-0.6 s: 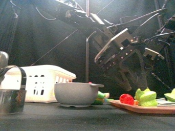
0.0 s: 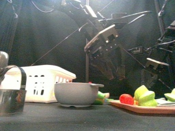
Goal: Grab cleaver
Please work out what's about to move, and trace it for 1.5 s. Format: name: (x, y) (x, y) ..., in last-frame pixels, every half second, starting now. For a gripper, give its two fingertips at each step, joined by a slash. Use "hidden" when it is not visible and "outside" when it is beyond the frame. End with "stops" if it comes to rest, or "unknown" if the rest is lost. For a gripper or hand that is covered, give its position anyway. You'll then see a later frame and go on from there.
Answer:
left gripper: (111, 79)/(121, 80) (107, 66)/(115, 63) (108, 57)/(114, 50) (109, 48)/(113, 36)
right gripper: (143, 90)/(148, 91) (148, 96)/(153, 96) (150, 98)/(156, 99) (149, 99)/(155, 100)

